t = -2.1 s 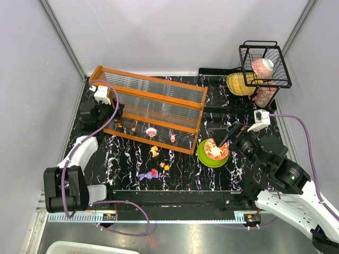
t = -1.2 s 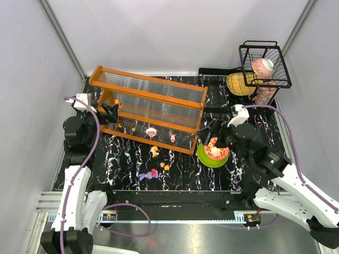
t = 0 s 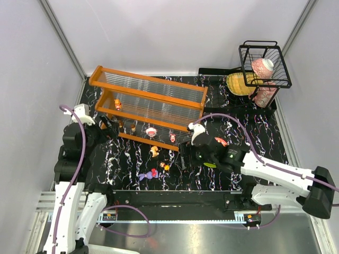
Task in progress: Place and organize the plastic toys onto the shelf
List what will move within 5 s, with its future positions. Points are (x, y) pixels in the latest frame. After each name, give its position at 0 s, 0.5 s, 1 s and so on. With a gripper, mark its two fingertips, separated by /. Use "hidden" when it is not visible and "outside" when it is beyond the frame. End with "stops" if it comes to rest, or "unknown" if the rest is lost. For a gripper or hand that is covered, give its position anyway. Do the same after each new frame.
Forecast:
robot's left gripper: (100, 128)/(118, 123) (107, 137)/(123, 132) (110, 134)/(126, 130) stops
robot's right gripper: (176, 162)/(191, 157) (158, 156)/(172, 152) (152, 152)/(164, 148) (153, 153)/(162, 149) (151, 152)/(159, 148) (151, 152)/(160, 147) (152, 152)/(161, 147) (152, 154)/(161, 148) (151, 155)/(160, 148) stops

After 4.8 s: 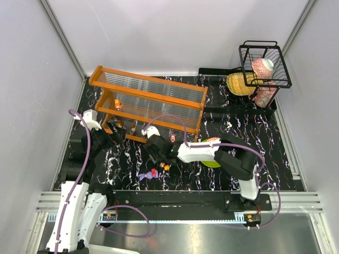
yellow rabbit figurine: hidden hidden hidden (147, 142) (147, 140) (144, 139) (141, 138) (139, 136) (137, 135) (137, 134) (132, 120)
robot's left gripper: (110, 134)/(126, 130) (110, 134)/(126, 130) (110, 134)/(126, 130) (114, 135)/(128, 130) (127, 136)/(137, 131) (131, 136)/(139, 132) (133, 136)/(139, 132) (135, 136)/(139, 133) (136, 134)/(138, 133) (137, 134)/(138, 133) (128, 119)/(131, 119)
robot's right gripper: (153, 156)/(160, 150) (153, 155)/(159, 151) (154, 154)/(157, 152) (149, 146)/(152, 144) (150, 144)/(153, 141) (145, 139)/(149, 136) (141, 141)/(145, 137) (139, 141)/(143, 137) (139, 139)/(143, 136) (132, 143)/(147, 130) (156, 134)/(173, 121)

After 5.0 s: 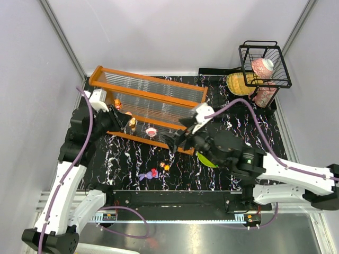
yellow rabbit figurine: (131, 119) (131, 106) (134, 104) (136, 105) (135, 107) stops
robot's left gripper: (127, 116)/(131, 116) (128, 103)/(131, 104) (131, 101)/(135, 102) (134, 103)/(137, 104) (134, 103)/(137, 105) (133, 105)/(137, 106) (133, 105)/(136, 106) (133, 104)/(137, 106) (132, 104)/(138, 107) (129, 102)/(139, 107) (122, 96)/(137, 102)
robot's right gripper: (161, 132)/(178, 119) (180, 135)/(198, 123) (183, 135)/(202, 124) (183, 136)/(203, 125) stops

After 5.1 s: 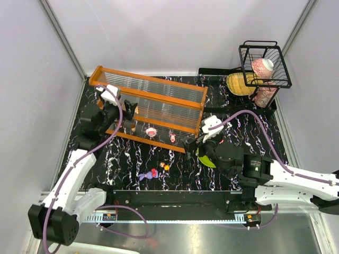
black-haired figurine in yellow dress: (165, 166) (165, 166) (165, 166) (165, 166) (165, 166) (165, 166) (164, 166) (163, 156) (162, 136) (157, 123) (149, 120)
robot's left gripper: (121, 96)/(136, 102) (109, 109)/(128, 111) (108, 116)/(126, 117) (106, 117)/(125, 118) (105, 117)/(124, 117) (105, 117)/(124, 117) (105, 117)/(124, 117) (104, 118)/(122, 117) (118, 121)/(132, 115) (128, 119)/(136, 110) (140, 113)/(145, 104)
robot's right gripper: (182, 139)/(201, 128) (169, 163)/(183, 149) (167, 172)/(175, 163) (165, 173)/(172, 165) (163, 169)/(170, 162) (163, 168)/(168, 162) (164, 167)/(167, 164) (165, 163)/(168, 160) (162, 141)/(166, 138) (159, 125)/(163, 121) (148, 121)/(153, 118)

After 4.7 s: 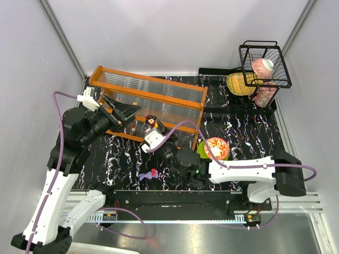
black-haired figurine in yellow dress: (152, 121) (146, 120) (144, 119) (142, 118) (141, 118) (141, 119) (142, 119) (142, 119) (142, 119) (142, 118) (141, 115)
robot's left gripper: (135, 116)/(141, 106) (142, 113)/(147, 105) (142, 112)/(147, 106) (142, 114)/(148, 107) (142, 115)/(149, 109) (142, 116)/(149, 110) (141, 115)/(146, 111) (140, 114)/(145, 110) (140, 114)/(145, 111) (140, 114)/(144, 110) (138, 110)/(143, 107)
robot's right gripper: (152, 124)/(157, 120) (146, 122)/(151, 118) (143, 122)/(147, 118) (143, 119)/(147, 117) (141, 120)/(144, 117) (142, 119)/(145, 117) (144, 119)/(146, 116) (144, 119)/(146, 116) (144, 119)/(147, 116) (142, 121)/(151, 114) (141, 125)/(155, 116)

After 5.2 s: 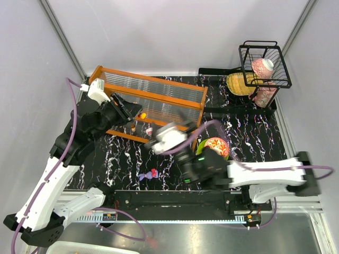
robot's left gripper: (135, 108)/(141, 106) (137, 107)/(144, 107) (147, 109)/(155, 110) (147, 106)/(155, 108) (150, 105)/(157, 107) (151, 105)/(158, 108) (149, 107)/(156, 109) (150, 106)/(157, 109) stops
robot's right gripper: (154, 120)/(177, 107) (192, 120)/(215, 108) (210, 122)/(232, 113) (215, 124)/(237, 115) (216, 124)/(238, 116) (216, 125)/(238, 116) (213, 125)/(236, 116) (213, 125)/(235, 116) stops

